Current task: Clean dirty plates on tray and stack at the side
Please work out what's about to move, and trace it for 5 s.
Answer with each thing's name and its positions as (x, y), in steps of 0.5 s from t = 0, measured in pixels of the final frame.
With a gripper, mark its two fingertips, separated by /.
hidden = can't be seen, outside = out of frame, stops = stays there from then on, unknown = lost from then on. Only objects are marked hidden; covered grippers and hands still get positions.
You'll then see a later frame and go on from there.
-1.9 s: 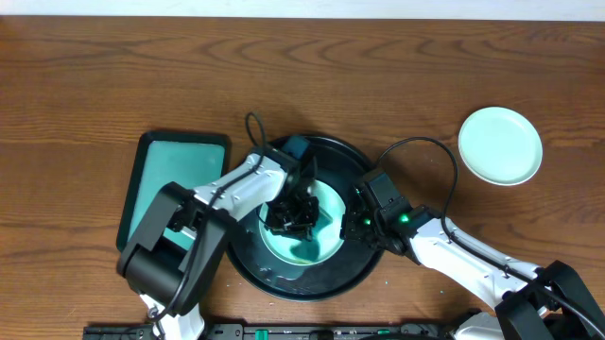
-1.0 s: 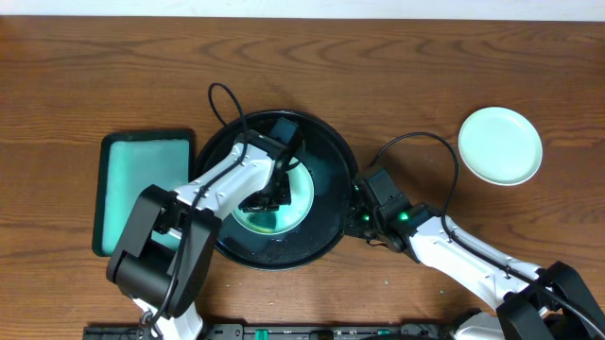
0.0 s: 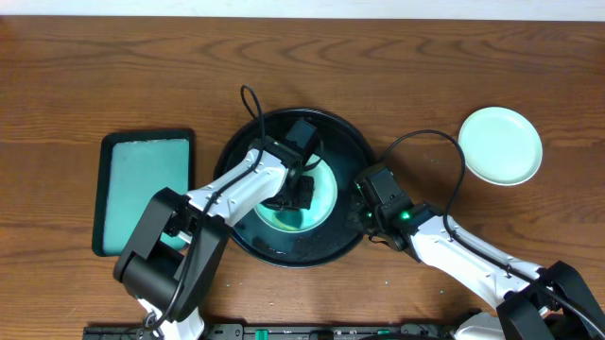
round black tray: (296, 187) (301, 188) (301, 188) (301, 187) (302, 184) (305, 181) (308, 180) stops
mint green plate: (295, 192) (300, 193) (300, 193) (299, 192) (298, 187) (299, 181) (301, 180) (305, 182) stops
green and yellow sponge: (289, 212) (294, 214) (294, 214) (293, 213) (286, 204) (277, 194) (281, 190) (290, 189) (300, 189) (290, 178) hidden
robot's left gripper: (293, 206)/(296, 206) (300, 207)/(302, 207) (301, 207)/(303, 207) (300, 206)/(302, 207) (277, 193)/(280, 193) (270, 182)/(272, 182) (270, 180)/(273, 180) (281, 190)/(283, 190) (297, 175)/(300, 175) (282, 164)/(285, 164) (265, 150)/(268, 151)
robot's right gripper: (350, 214)/(350, 214) (340, 191)/(358, 198) (336, 185)/(348, 191) (337, 187)/(337, 187) (333, 194)/(333, 194) (333, 198)/(333, 198) (334, 201)/(334, 201) (354, 177)/(354, 177) (366, 178)/(366, 178) (355, 171)/(367, 178) (357, 183)/(377, 189)

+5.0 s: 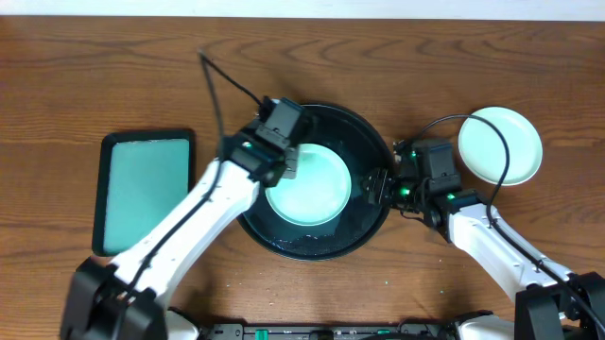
mint green plate: (308, 184) (307, 184) (307, 184) (307, 184) (307, 184) (307, 184) (306, 179) (297, 176) (305, 194) (329, 217) (327, 227)
green and yellow sponge: hidden (199, 173) (162, 183) (165, 195) (166, 199) stops
robot's left gripper: (265, 150)/(268, 151) (187, 163)/(190, 162) (151, 175)/(153, 173) (146, 188)/(161, 176) (157, 177)/(184, 157) (193, 172)/(223, 158) stops
robot's right gripper: (357, 183)/(377, 189) (348, 192)/(369, 196) (349, 195)/(371, 200) (350, 196)/(371, 201) (348, 191)/(369, 196) (340, 181)/(356, 189) (332, 178)/(342, 185) (329, 192)/(329, 192) (338, 198)/(338, 198) (373, 219)/(373, 219) (376, 245)/(376, 245)

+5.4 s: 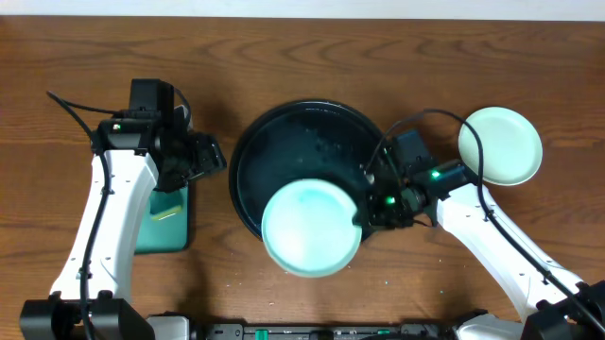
mint green plate: (311, 228) (326, 193) (337, 167) (335, 177) (333, 186) (330, 195) (323, 200) (322, 200) (320, 201) (308, 205) (302, 209)
green and yellow sponge: (166, 202) (166, 202) (166, 202) (166, 202) (166, 202) (166, 202) (166, 201) (166, 200) (171, 182) (213, 160) (279, 181)
robot's left gripper: (192, 175)/(224, 161) (192, 175)/(224, 161) (192, 175)/(224, 161) (192, 175)/(224, 162) (157, 176)/(183, 165) (141, 185)/(161, 175) (152, 194)/(168, 187) (163, 192)/(165, 191) (154, 168)/(157, 166) (221, 157)/(223, 157) (280, 180)/(283, 180)
robot's right gripper: (354, 222)/(354, 222) (367, 179)/(367, 179) (384, 158)/(384, 158) (392, 142)/(392, 142) (381, 156)/(381, 156) (369, 189)/(369, 189) (364, 193)/(364, 193) (363, 193)/(363, 193) (363, 193)/(363, 193) (345, 202)/(345, 202) (342, 202)/(342, 202)

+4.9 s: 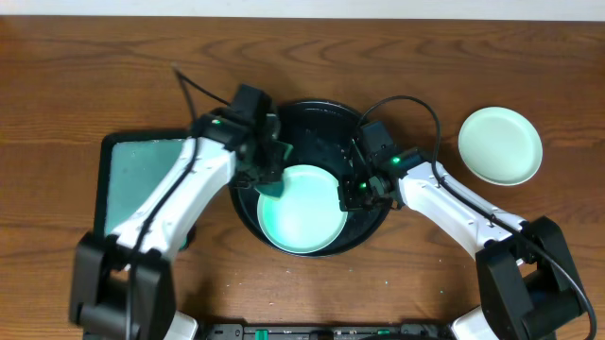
mint green plate: (302, 209) (304, 210) (304, 208) (306, 209) (293, 198) (290, 198) (287, 195) (285, 191) stops
green and yellow sponge: (273, 177) (291, 196) (293, 213) (305, 219) (290, 210) (288, 209) (283, 203) (280, 191) (289, 197) (273, 193) (264, 194)
robot's left gripper: (272, 175)/(275, 176) (294, 192)/(296, 192) (293, 210)/(295, 210) (307, 216)/(309, 216) (290, 203)/(292, 203) (287, 203)/(290, 203) (285, 198)/(288, 198) (275, 184)/(278, 184) (302, 198)/(304, 198) (278, 187)/(281, 186) (264, 189)/(267, 189)
robot's right gripper: (342, 202)/(342, 202) (343, 201)/(343, 201) (343, 200)/(343, 200) (346, 199)/(346, 199) (331, 193)/(351, 194) (323, 190)/(324, 190) stops

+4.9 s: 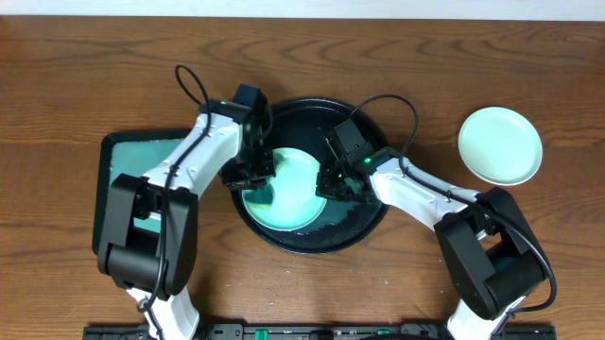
mint green plate: (284, 189) (284, 190) (284, 190) (284, 190) (284, 189) (284, 189) (284, 189) (284, 189) (286, 185) (293, 174) (299, 163)
green and yellow sponge: (260, 191) (278, 207) (292, 201) (268, 190) (243, 178) (218, 166) (182, 184) (161, 196) stops
robot's left gripper: (259, 187)/(262, 187) (283, 200)/(286, 200) (298, 195)/(300, 195) (297, 185)/(300, 185) (262, 177)/(264, 177) (212, 162)/(215, 161) (143, 174)/(146, 172) (149, 193)/(162, 184) (152, 173)/(172, 157) (179, 171)/(211, 154) (184, 174)/(217, 157)
robot's right gripper: (323, 190)/(323, 190) (323, 190)/(323, 190) (323, 190)/(323, 190) (323, 191)/(323, 191) (323, 191)/(323, 191) (323, 191)/(323, 191) (323, 191)/(323, 191) (323, 191)/(323, 191) (322, 190)/(322, 190) (317, 194)/(317, 194) (340, 179)/(340, 179)

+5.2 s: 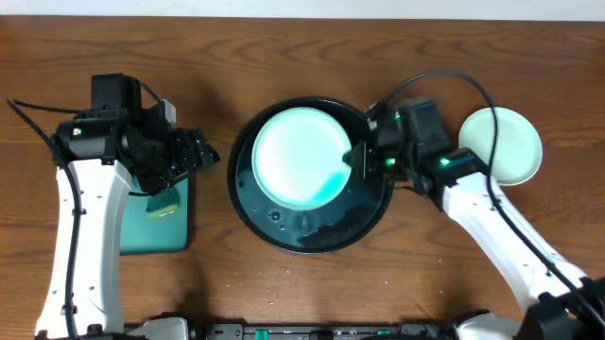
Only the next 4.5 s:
mint green plate: (302, 159) (335, 165) (360, 166) (353, 148) (358, 140) (362, 135) stops
robot's right gripper: (344, 156)/(344, 156) (376, 144)/(376, 144) (404, 169)/(404, 169) (395, 145)/(395, 145) (384, 129)/(384, 129) (384, 122)/(384, 122) stops

